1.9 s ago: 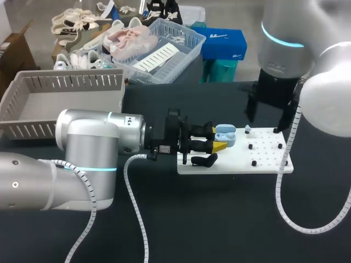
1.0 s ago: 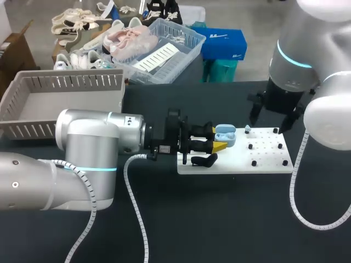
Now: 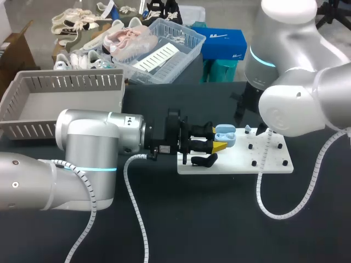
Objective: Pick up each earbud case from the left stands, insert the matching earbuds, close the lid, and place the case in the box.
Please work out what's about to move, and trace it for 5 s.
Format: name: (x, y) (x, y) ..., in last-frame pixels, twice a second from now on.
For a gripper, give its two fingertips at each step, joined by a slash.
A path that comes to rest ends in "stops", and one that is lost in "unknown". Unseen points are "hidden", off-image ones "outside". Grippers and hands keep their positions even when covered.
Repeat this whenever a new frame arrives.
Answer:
light blue earbud: (248, 129) (248, 129) (248, 129) (248, 129) (256, 124) (263, 118) hidden (234, 130) (232, 130) (229, 130) (227, 131)
robot's right gripper: (242, 126)/(258, 134) (245, 128)/(257, 134) (244, 130)/(253, 134) (246, 130)/(250, 132) (252, 123)/(256, 125) (261, 118)/(266, 120) (255, 131)/(261, 131) (234, 129)/(239, 129) (228, 131)/(234, 131) (227, 130)/(232, 129) (223, 130)/(228, 129)

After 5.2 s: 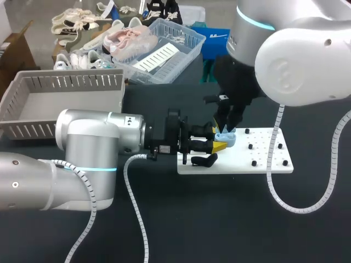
light blue earbud case: (225, 136) (225, 136) (225, 136) (225, 136) (225, 136) (225, 136) (225, 136) (224, 135) (223, 134) (221, 132) (210, 127)
robot's left gripper: (225, 137)/(226, 145) (225, 137)/(226, 145) (225, 137)/(226, 145) (225, 137)/(226, 145) (225, 137)/(226, 145) (225, 137)/(226, 145) (225, 137)/(226, 145) (225, 137)/(226, 145) (225, 137)/(226, 145) (225, 137)/(226, 145) (210, 122)/(211, 130)
robot's right gripper: (222, 131)/(228, 130) (222, 132)/(227, 131) (221, 134)/(226, 133) (221, 135)/(226, 134) (221, 137)/(226, 136) (212, 135)/(230, 132) (225, 123)/(261, 126) (231, 121)/(266, 128) (229, 126)/(263, 132) (234, 126)/(269, 133) (246, 130)/(282, 132)

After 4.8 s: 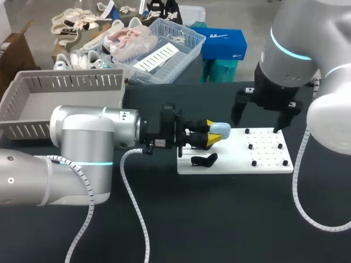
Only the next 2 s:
light blue earbud case: (220, 131) (191, 121) (149, 118) (109, 114) (91, 102)
robot's left gripper: (220, 129)/(221, 137) (192, 119)/(194, 126) (145, 120)/(148, 126) (106, 113)/(111, 118) (85, 103)/(90, 107)
robot's right gripper: (240, 125)/(276, 129) (258, 130)/(291, 132) (262, 131)/(294, 133) stops

